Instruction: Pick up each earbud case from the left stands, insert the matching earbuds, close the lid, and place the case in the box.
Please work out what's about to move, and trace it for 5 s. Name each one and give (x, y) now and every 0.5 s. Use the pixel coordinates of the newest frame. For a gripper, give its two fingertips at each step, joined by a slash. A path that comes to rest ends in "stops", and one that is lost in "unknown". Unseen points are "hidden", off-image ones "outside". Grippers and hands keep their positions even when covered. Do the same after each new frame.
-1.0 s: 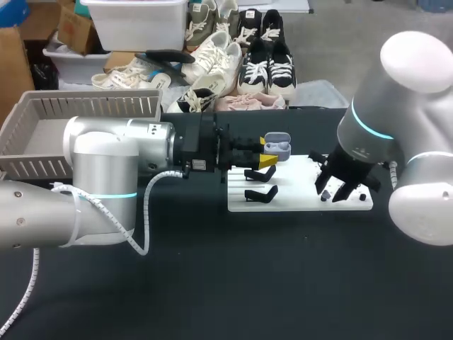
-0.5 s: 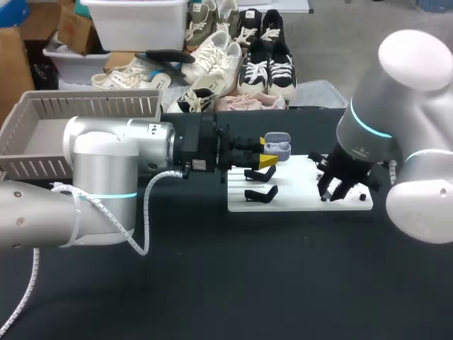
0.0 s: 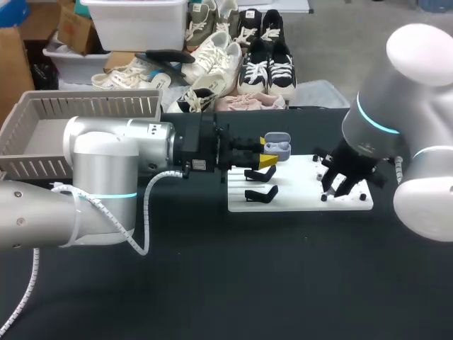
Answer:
lavender earbud: (330, 192) (340, 175) (339, 152) (309, 137) (290, 132) (292, 135) (284, 137) (276, 138) (274, 138) stops
robot's right gripper: (329, 190)/(336, 194) (339, 179)/(345, 182) (337, 149)/(345, 151) (299, 134)/(306, 133) (283, 129)/(290, 129) (289, 131)/(296, 131) (279, 139)/(287, 138) (273, 135)/(281, 134) (270, 137)/(277, 135) stops

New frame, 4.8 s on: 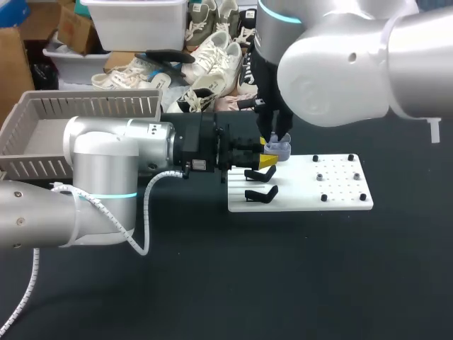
lavender earbud case: (277, 147) (277, 147) (277, 147) (277, 147) (277, 147) (277, 147) (277, 147) (277, 148) (277, 150) (263, 140) (210, 118)
robot's left gripper: (276, 148)/(276, 158) (276, 148)/(276, 158) (276, 148)/(276, 158) (276, 148)/(276, 158) (276, 148)/(276, 158) (276, 148)/(276, 158) (276, 148)/(276, 158) (276, 148)/(276, 158) (276, 148)/(276, 158) (270, 141)/(270, 151) (210, 114)/(213, 124)
robot's right gripper: (270, 139)/(277, 137) (269, 140)/(276, 138) (269, 140)/(276, 138) (269, 142)/(276, 140) (267, 145)/(277, 142) (261, 139)/(280, 135) (274, 115)/(317, 113) (283, 130)/(327, 128) (283, 135)/(328, 132) (289, 113)/(333, 111) (305, 119)/(345, 119)

